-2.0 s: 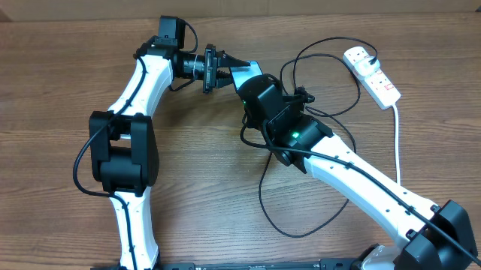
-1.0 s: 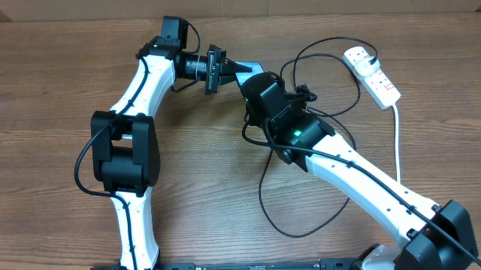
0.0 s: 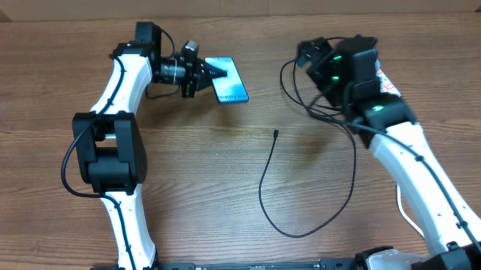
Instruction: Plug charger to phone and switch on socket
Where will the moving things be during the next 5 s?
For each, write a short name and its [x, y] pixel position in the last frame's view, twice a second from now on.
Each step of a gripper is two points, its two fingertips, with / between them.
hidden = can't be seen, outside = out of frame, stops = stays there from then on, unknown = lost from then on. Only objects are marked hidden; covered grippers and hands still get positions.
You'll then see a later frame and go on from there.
blue Galaxy smartphone: [227, 79] [198, 79] [184, 87] [183, 91] [184, 90] [185, 88] [187, 85] [188, 81] [189, 79] [189, 79] [188, 72]
robot's left gripper: [226, 77]/[226, 77] [202, 72]/[203, 72] [180, 84]/[180, 84] [180, 86]/[180, 86] [181, 85]/[181, 85] [181, 83]/[182, 83] [184, 80]/[185, 80] [185, 76]/[185, 76] [186, 74]/[186, 74] [186, 74]/[186, 74] [195, 73]/[195, 73]
robot's right gripper: [301, 50]/[324, 78] [304, 86]/[329, 108] [280, 143]/[309, 151] [273, 129]/[292, 134] [274, 136]/[284, 138] [275, 139]/[282, 141] [274, 140]/[282, 142] [274, 141]/[280, 143] [275, 140]/[278, 141] [275, 137]/[275, 137] [270, 131]/[270, 131]

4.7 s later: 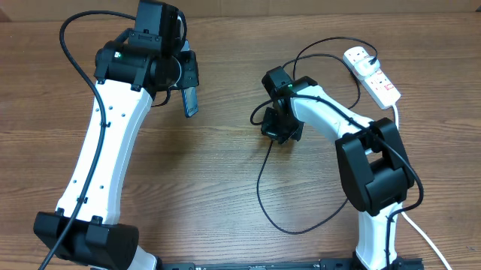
blue Galaxy smartphone: [189, 79] [187, 67] [172, 53] stops
robot's left gripper: [186, 74]/[186, 74] [198, 67]/[198, 67] [171, 48]/[171, 48] stops
robot's right gripper: [275, 138]/[275, 138] [270, 121]/[270, 121] [254, 130]/[254, 130] [265, 122]/[265, 122] [301, 143]/[301, 143] [297, 142]/[308, 148] [285, 132]/[293, 136] [280, 123]/[297, 131] [290, 125]/[307, 135] [293, 134]/[309, 143] [289, 121]/[307, 129]

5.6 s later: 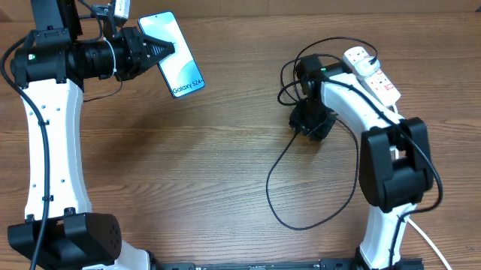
blue Galaxy smartphone: [171, 55] [171, 55] [171, 55] [172, 55] [172, 56] [173, 54] [179, 45] [186, 44] [200, 46] [210, 50] [213, 57]
black charging cable: [321, 132] [321, 132] [321, 132] [321, 132] [321, 132] [320, 132] [317, 130] [309, 130] [304, 129] stops
robot's left gripper: [170, 49]/[170, 49] [170, 50]/[170, 49] [171, 50]/[171, 50] [171, 51]/[171, 51] [171, 51]/[171, 51] [172, 51]/[172, 51] [177, 39]/[177, 39] [190, 38]/[190, 38] [200, 40]/[201, 40] [210, 44]/[210, 44] [212, 52]/[212, 52]
robot's right gripper: [298, 131]/[311, 139] [292, 133]/[304, 139] [295, 135]/[304, 139] [294, 134]/[300, 137] [296, 134]/[296, 135] [290, 133]/[290, 133] [274, 119]/[274, 119] [245, 137]/[245, 137] [236, 132]/[236, 132] [234, 126]/[234, 126] [234, 120]/[234, 120]

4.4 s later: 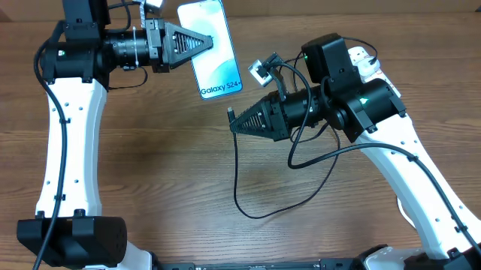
blue Galaxy smartphone: [210, 49] [212, 56] [215, 59] stops
robot's left gripper: [209, 43]/[209, 43] [211, 51]/[211, 51] [212, 52]/[212, 52] [217, 55]/[217, 55] stops

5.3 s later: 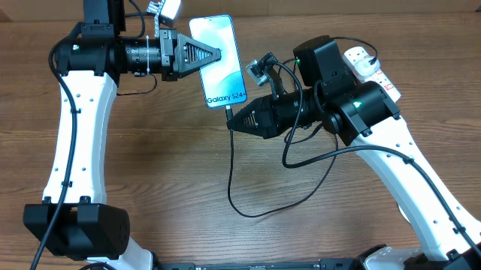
blue Galaxy smartphone: [218, 62] [218, 62] [218, 61] [218, 61] [218, 62] [220, 64] [221, 67] [221, 68] [219, 75] [220, 86] [229, 96]
black charging cable: [301, 126] [301, 126] [301, 126] [301, 126] [302, 126] [302, 127] [302, 128] [302, 128] [300, 130] [300, 134] [301, 137]
robot's left gripper: [218, 55]/[218, 55] [218, 55]/[218, 55] [218, 55]/[218, 55] [218, 55]/[218, 55] [221, 57]/[221, 57] [222, 60]/[222, 60] [221, 60]/[221, 60] [221, 62]/[221, 62] [216, 65]/[216, 65] [222, 88]/[222, 88] [228, 90]/[228, 90]
robot's right gripper: [232, 125]/[232, 125] [232, 125]/[232, 125] [231, 124]/[231, 124] [231, 124]/[231, 124] [232, 125]/[232, 125] [232, 126]/[232, 126] [231, 126]/[231, 126] [224, 125]/[236, 119] [228, 121]/[255, 113] [246, 103]/[280, 99] [250, 101]/[287, 99]

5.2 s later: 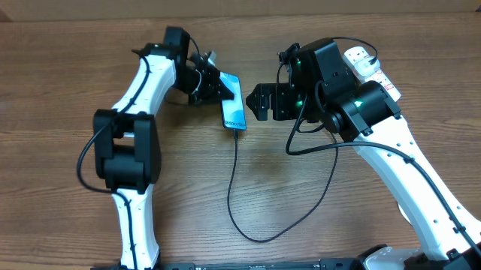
blue Galaxy smartphone: [232, 100] [234, 106] [235, 110] [233, 111] [231, 112] [229, 114] [226, 116] [224, 117] [221, 118] stops
robot's left gripper: [232, 98]/[232, 98] [234, 104]/[234, 104] [233, 107]/[233, 107] [231, 108]/[232, 107] [227, 109]/[230, 108] [223, 112]/[228, 111] [217, 115]/[225, 112] [214, 115]/[222, 113] [211, 115]/[220, 113] [210, 115]/[219, 113] [206, 116]/[216, 114]

